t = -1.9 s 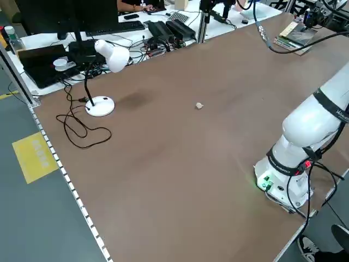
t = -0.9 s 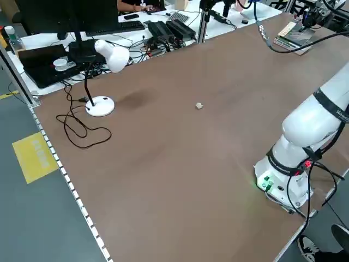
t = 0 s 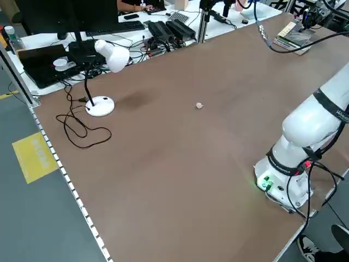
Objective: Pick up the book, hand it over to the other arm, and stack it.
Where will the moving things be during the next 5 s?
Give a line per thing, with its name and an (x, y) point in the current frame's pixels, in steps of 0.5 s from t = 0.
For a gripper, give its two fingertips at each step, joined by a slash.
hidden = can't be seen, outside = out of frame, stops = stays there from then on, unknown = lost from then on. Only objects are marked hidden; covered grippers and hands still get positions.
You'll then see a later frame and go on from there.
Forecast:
right gripper: (300, 31)/(300, 33) (300, 31)/(300, 33) (300, 32)/(300, 34) (299, 32)/(300, 34) (299, 33)/(300, 35) (299, 33)/(300, 36) (301, 30)/(302, 35) (303, 28)/(303, 35) (306, 26)/(305, 34) (308, 20)/(308, 28) outside

